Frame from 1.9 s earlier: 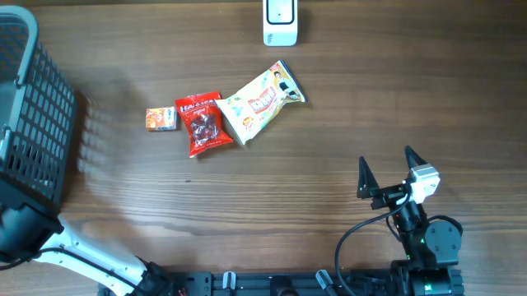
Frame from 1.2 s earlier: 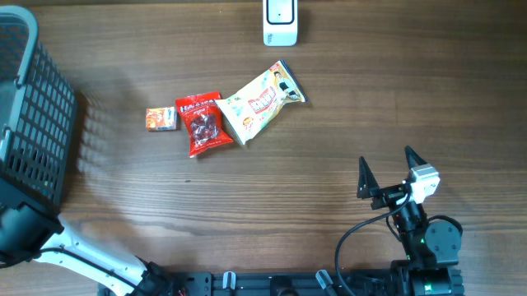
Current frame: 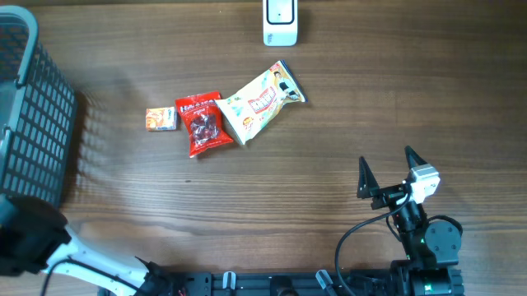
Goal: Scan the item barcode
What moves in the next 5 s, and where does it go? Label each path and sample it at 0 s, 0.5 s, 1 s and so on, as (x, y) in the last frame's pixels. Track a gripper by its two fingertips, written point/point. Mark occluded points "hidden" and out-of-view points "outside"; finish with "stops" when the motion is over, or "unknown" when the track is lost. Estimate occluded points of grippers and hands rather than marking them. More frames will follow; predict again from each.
small teal packet: hidden hidden (135, 95) (142, 136) (145, 153) stops
robot's left gripper: outside (62, 56)/(62, 55) (155, 98)/(178, 86) (142, 118)/(182, 100) (75, 106)/(123, 76) (56, 136)/(109, 104) stops
robot's right gripper: (362, 158)/(404, 148) (362, 158)/(404, 148) (362, 158)/(404, 148) (362, 158)/(404, 148) (362, 158)/(404, 148) (362, 158)/(404, 148) (362, 158)/(404, 148) (364, 156)/(406, 144) (379, 172)/(374, 153) (366, 159)/(380, 155) (317, 120)/(340, 129)

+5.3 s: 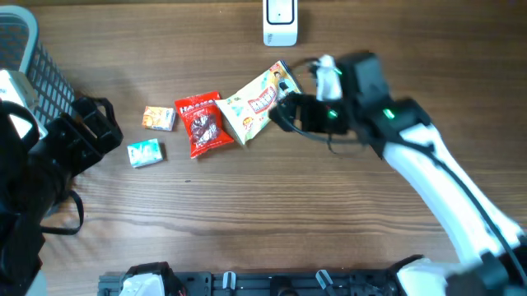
cream snack bag: (260, 102) (260, 102) (260, 102) (269, 99) (275, 101) (274, 103) (273, 104) (274, 102) (275, 102) stops
robot's right gripper: (269, 113)/(302, 116) (250, 72)/(286, 69) (264, 88)/(264, 88) (281, 93)/(281, 93) (286, 79)/(286, 79) (238, 97)/(238, 97) (239, 113)/(239, 113) (271, 74)/(271, 74) (285, 85)/(286, 85) (290, 86)/(290, 86) (227, 104)/(227, 104)

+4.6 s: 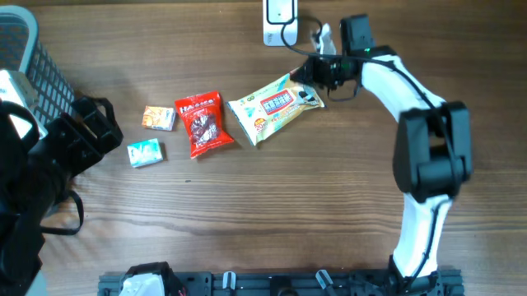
robot's right gripper: (289, 77)/(290, 77) (223, 110)/(223, 110) (237, 122)/(237, 122) (285, 83)/(285, 84) (296, 105)/(296, 105) (311, 86)/(311, 86) (296, 122)/(296, 122) (294, 95)/(294, 95) (247, 108)/(247, 108) (257, 112)/(257, 112) (315, 77)/(315, 77)

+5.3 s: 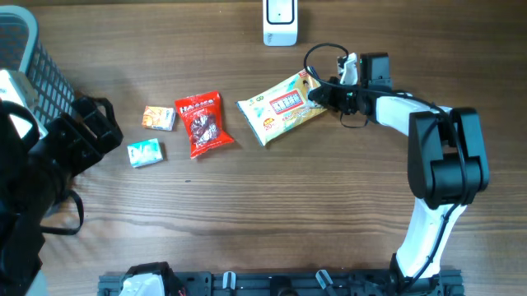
cream snack bag: (285, 106) (284, 106) (284, 106) (284, 106) (285, 105) (291, 102) (317, 113) (318, 114) (290, 127) (281, 136) (292, 131)
robot's right gripper: (310, 95)/(310, 95) (322, 53)/(322, 53) (247, 132)/(274, 123) (242, 145)/(264, 127) (253, 142)/(268, 126) (273, 131)/(274, 131) (300, 144)/(300, 144) (302, 133)/(302, 133) (281, 119)/(281, 119) (288, 122)/(288, 122) (333, 100)/(346, 101)

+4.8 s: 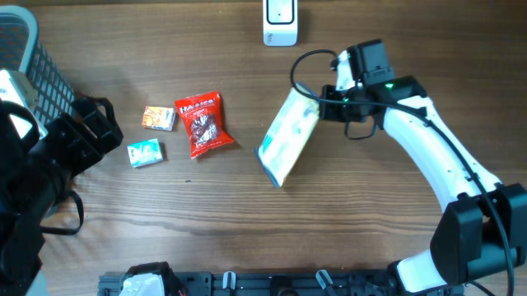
cream snack bag: (290, 136) (294, 127) (294, 127) (294, 127) (294, 126) (293, 122) (294, 125) (293, 142) (290, 147) stops
robot's left gripper: (55, 137)/(108, 105) (55, 137)/(108, 105) (55, 137)/(108, 105) (55, 137)/(108, 105) (55, 137)/(108, 105) (55, 137)/(108, 105) (55, 137)/(108, 105) (55, 137)/(108, 105) (55, 137)/(108, 105) (55, 137)/(108, 105) (89, 135)/(137, 107)
robot's right gripper: (321, 107)/(321, 107) (332, 98)/(354, 99) (281, 127)/(310, 136) (266, 143)/(289, 169) (272, 131)/(291, 160) (280, 142)/(285, 149) (290, 143)/(290, 143) (301, 168)/(311, 167) (297, 152)/(326, 158) (303, 141)/(331, 153) (304, 141)/(331, 154)

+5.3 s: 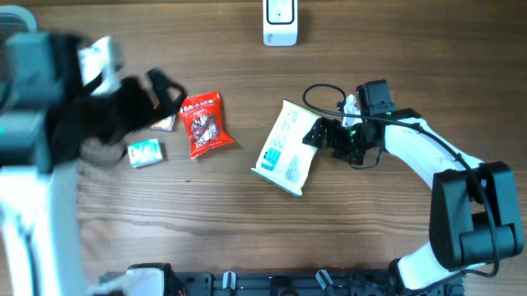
cream snack bag: (289, 148) (289, 148) (290, 148) (306, 144) (302, 142) (301, 139) (302, 139) (305, 138) (314, 133) (323, 120) (312, 115)
robot's left gripper: (141, 116)/(184, 93) (207, 123)/(242, 111) (262, 164)/(284, 158) (284, 168)/(284, 168) (275, 162)/(275, 162) (274, 163)/(274, 163) (278, 163)/(278, 163) (279, 161)/(279, 161) (281, 155)/(281, 155) (274, 141)/(274, 141) (225, 131)/(231, 126)
robot's right gripper: (304, 141)/(331, 154) (304, 142)/(331, 154) (304, 142)/(331, 154) (304, 145)/(332, 157) (298, 141)/(323, 152) (290, 137)/(304, 151) (292, 148)/(302, 159) (300, 152)/(305, 157) (309, 153)/(310, 155) (328, 132)/(330, 132) (310, 130)/(311, 130)

